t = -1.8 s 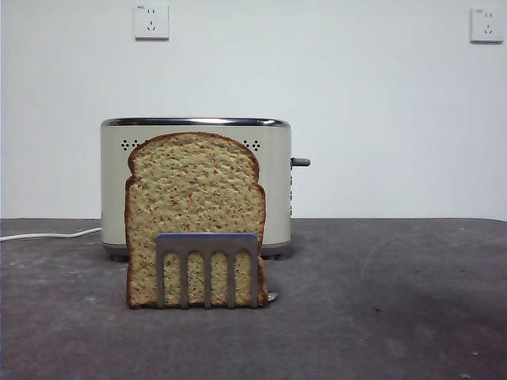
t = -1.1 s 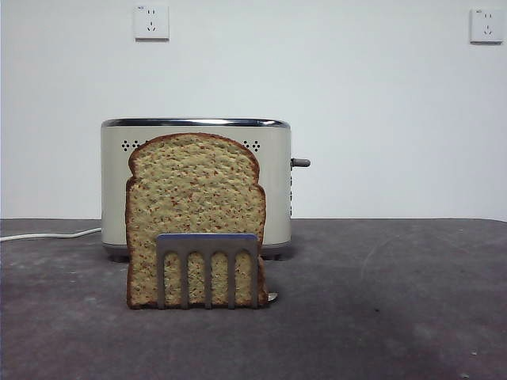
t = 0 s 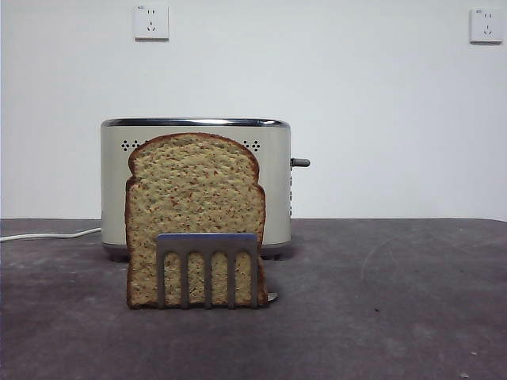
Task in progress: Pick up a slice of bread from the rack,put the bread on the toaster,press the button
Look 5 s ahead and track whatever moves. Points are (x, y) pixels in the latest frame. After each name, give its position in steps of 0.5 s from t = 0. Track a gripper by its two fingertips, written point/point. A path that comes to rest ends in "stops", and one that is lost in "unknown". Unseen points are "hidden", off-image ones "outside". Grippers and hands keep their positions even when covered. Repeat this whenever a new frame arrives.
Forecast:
slice of bread: (196, 222) (196, 222) (196, 222) (196, 222) (195, 221) (201, 186) (203, 54) (190, 37) (189, 70) (195, 93) (195, 111)
left gripper: outside outside outside (179, 96)/(183, 83) (197, 158)/(205, 147) (203, 127)/(206, 121) outside (184, 6)/(185, 3) (187, 33)/(190, 30) (193, 65)/(195, 62) outside

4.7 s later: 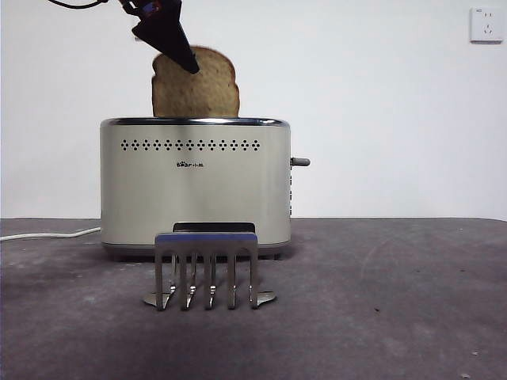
slice of bread: (196, 99) (194, 119) (193, 131) (193, 131) (193, 131) (193, 139) (193, 156) (192, 163) (192, 161) (192, 147) (192, 131)
gray toaster lever: (300, 162) (300, 162) (300, 162) (300, 162) (300, 162) (301, 169) (301, 189) (301, 197) (301, 190) (301, 176) (300, 162)
right gripper: outside outside (357, 54)/(357, 52) (327, 109)/(326, 107) (308, 137)/(306, 134) (301, 158)/(300, 156) (301, 183)/(300, 180) (302, 190)/(301, 188) (303, 185)/(302, 182) (319, 119)/(319, 116) (340, 39)/(339, 36)

